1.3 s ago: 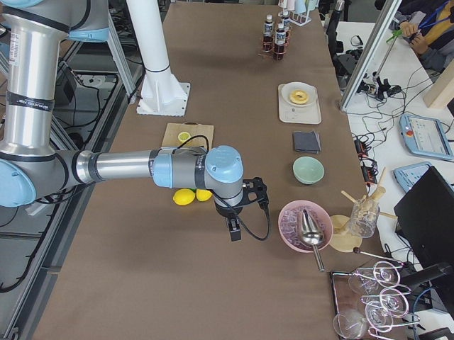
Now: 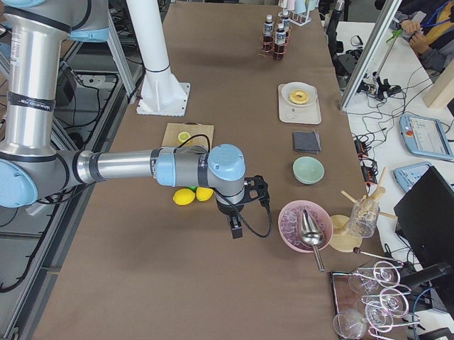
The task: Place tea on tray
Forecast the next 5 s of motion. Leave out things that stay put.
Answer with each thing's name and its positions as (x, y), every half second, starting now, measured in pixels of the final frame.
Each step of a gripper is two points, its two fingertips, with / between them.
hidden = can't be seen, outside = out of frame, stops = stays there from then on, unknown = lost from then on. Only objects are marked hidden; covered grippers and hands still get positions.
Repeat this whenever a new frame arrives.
dark tea bottle with white cap: (268, 34) (268, 34) (268, 34) (268, 34) (268, 34) (268, 34) (268, 34) (268, 34) (268, 33) (270, 26) (271, 20)
robot's left gripper: outside outside outside outside outside/(260, 3) (270, 8)/(265, 14) (270, 14)/(266, 20) (270, 16)/(267, 21) (270, 17)/(268, 21) (270, 18)/(269, 20) (273, 5)/(272, 7)

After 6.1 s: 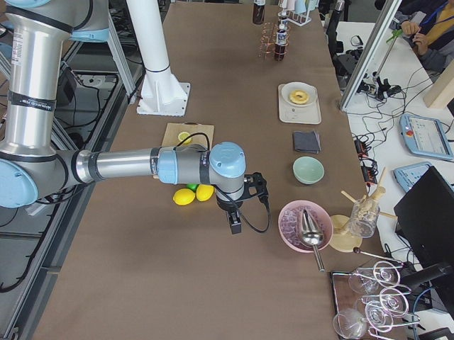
dark tea bottle with white cap: (260, 6) (255, 31) (251, 56) (246, 75) (242, 81) (238, 86) (237, 88) (236, 88) hidden hidden (236, 89)
robot's left gripper: outside (255, 4)/(254, 6) (250, 37)/(250, 40) (249, 60)/(249, 63) (243, 67)/(243, 70) (241, 70)/(240, 74) (240, 66)/(239, 74) (245, 49)/(243, 57) (251, 35)/(249, 43) (253, 26)/(250, 35) (253, 23)/(250, 33)
robot's right gripper: (228, 205)/(235, 229) (231, 201)/(238, 225) (235, 196)/(243, 219) (237, 192)/(245, 215) (238, 191)/(247, 214) (238, 190)/(247, 213) (238, 183)/(248, 206) (248, 156)/(255, 178) (250, 124)/(254, 143) (247, 94)/(249, 110) (242, 68)/(242, 83)

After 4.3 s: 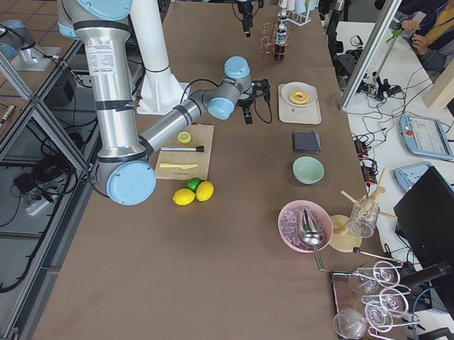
dark tea bottle with white cap: hidden hidden (236, 89) (236, 89) (236, 89) (238, 88) (247, 86) (256, 84) (268, 86) (284, 93) (300, 100)
robot's left gripper: (252, 28)/(249, 37) (253, 25)/(250, 34) (254, 20)/(251, 29) (253, 20)/(250, 28) (253, 19)/(250, 27) (253, 19)/(250, 27) (253, 19)/(249, 27) (253, 19)/(249, 26) (249, 15)/(246, 23) stops
robot's right gripper: (248, 105)/(250, 122) (243, 76)/(244, 91) (240, 62)/(240, 76) (236, 65)/(236, 77) (235, 67)/(235, 76) (235, 69)/(235, 77) (236, 70)/(236, 75) (245, 66)/(246, 70) (274, 67)/(274, 70) (300, 76)/(301, 80) (306, 81)/(307, 85)

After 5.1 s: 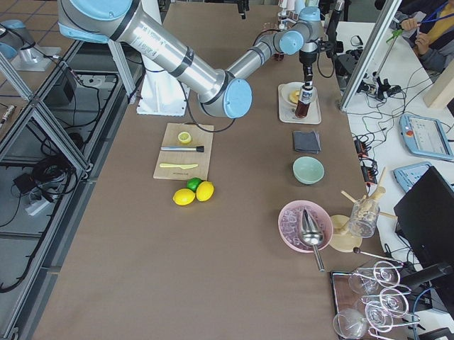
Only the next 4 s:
robot's left gripper: (248, 12)/(244, 20) (248, 12)/(244, 20) (248, 12)/(244, 20) (248, 12)/(244, 20) (250, 6)/(247, 13) outside outside outside outside
robot's right gripper: (306, 82)/(307, 86) (306, 83)/(307, 87) (305, 83)/(306, 87) (304, 80)/(306, 88) (299, 81)/(302, 94) (285, 111)/(291, 126) (269, 159)/(279, 178) (255, 183)/(266, 205) (251, 198)/(260, 222)

